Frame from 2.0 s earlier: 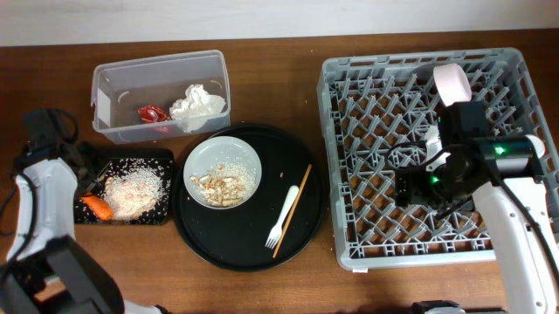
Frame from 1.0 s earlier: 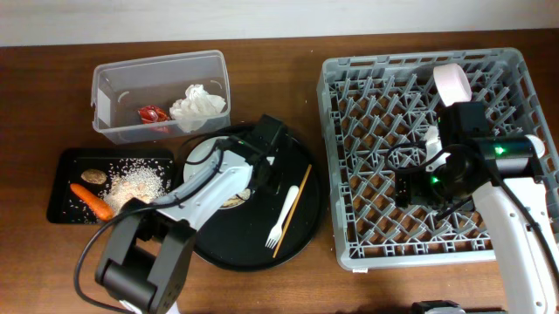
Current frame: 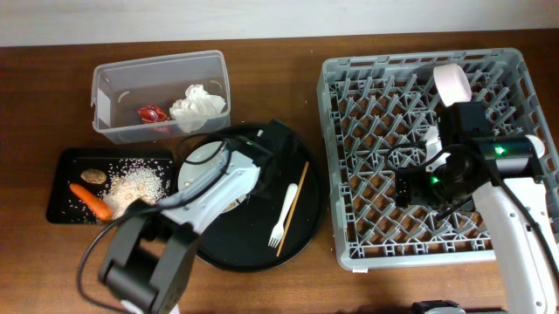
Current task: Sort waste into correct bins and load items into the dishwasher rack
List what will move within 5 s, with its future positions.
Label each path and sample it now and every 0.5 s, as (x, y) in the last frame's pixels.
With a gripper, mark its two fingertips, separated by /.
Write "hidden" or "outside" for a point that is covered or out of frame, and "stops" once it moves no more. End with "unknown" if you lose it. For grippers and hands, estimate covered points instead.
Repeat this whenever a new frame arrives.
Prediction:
grey plate: (217, 177) (183, 169) (145, 179) (137, 167) (130, 153) (126, 145) (204, 181) (230, 192) (226, 190) (363, 111) (463, 56)
rice and food scraps: (218, 190) (181, 182) (141, 196) (134, 195) stops
robot's left gripper: (253, 187)/(253, 187) (226, 180)/(226, 180) (184, 164)/(184, 164) (165, 148)/(165, 148) (133, 141)/(133, 141) (120, 148)/(120, 148) (234, 185)/(234, 185) (244, 198)/(264, 206) (113, 215)/(155, 192) stops
robot's right gripper: (396, 198)/(439, 202) (396, 198)/(439, 202) (396, 198)/(439, 202) (396, 198)/(439, 202) (396, 200)/(439, 204) (396, 200)/(439, 205) (396, 200)/(439, 205) (395, 200)/(440, 204) (254, 194)/(281, 181) (273, 184)/(273, 184) (485, 49)/(485, 49)

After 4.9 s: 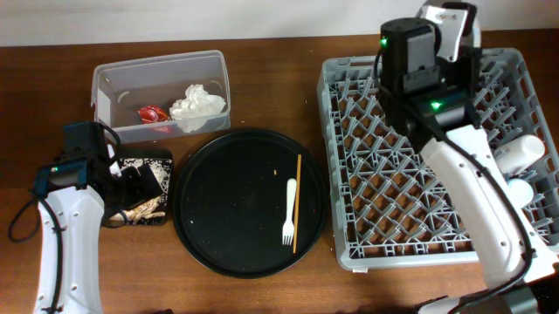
grey plate: (473, 48) (422, 88) (416, 90) (395, 94) (390, 95) stops
white plastic fork: (289, 212) (289, 212) (289, 212) (289, 212) (289, 212) (289, 212) (290, 213) (322, 205) (346, 201) stops
wooden chopstick: (297, 203) (297, 203) (297, 203) (297, 203) (297, 203) (297, 203) (295, 203) (294, 202) (294, 202) (294, 202) (348, 178)
round black tray: (251, 203) (251, 203) (251, 203) (251, 203) (251, 203) (251, 203) (249, 203) (248, 202) (248, 202) (248, 202) (250, 215)
robot's right gripper: (477, 54)/(478, 54) (436, 89)/(437, 89) (485, 74)/(485, 74) (399, 104)/(400, 104) (305, 192)/(332, 185) (276, 218)/(296, 214) (283, 217)/(287, 216) (358, 170)/(359, 170) (312, 162)/(335, 158) (291, 200)/(304, 198) (340, 158)/(340, 158)

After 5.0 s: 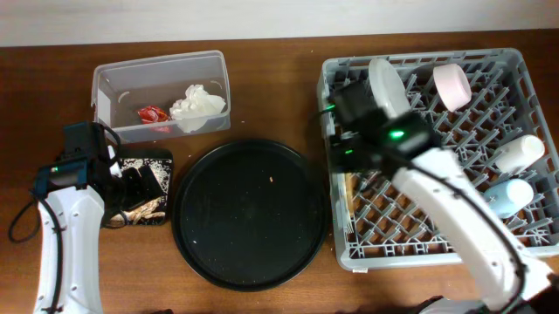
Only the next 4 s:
wooden chopstick: (348, 178) (350, 185) (352, 192) stops
robot's left gripper: (113, 216)/(155, 192) (129, 202)/(172, 184) (136, 212)/(189, 215) (137, 246)/(189, 248) (137, 246)/(189, 249) (137, 246)/(189, 249) (145, 198)/(193, 201) stops
robot's right gripper: (340, 158)/(340, 158) (347, 156)/(379, 155) (401, 203)/(450, 197) (417, 217)/(471, 214) (388, 193)/(435, 186) stops

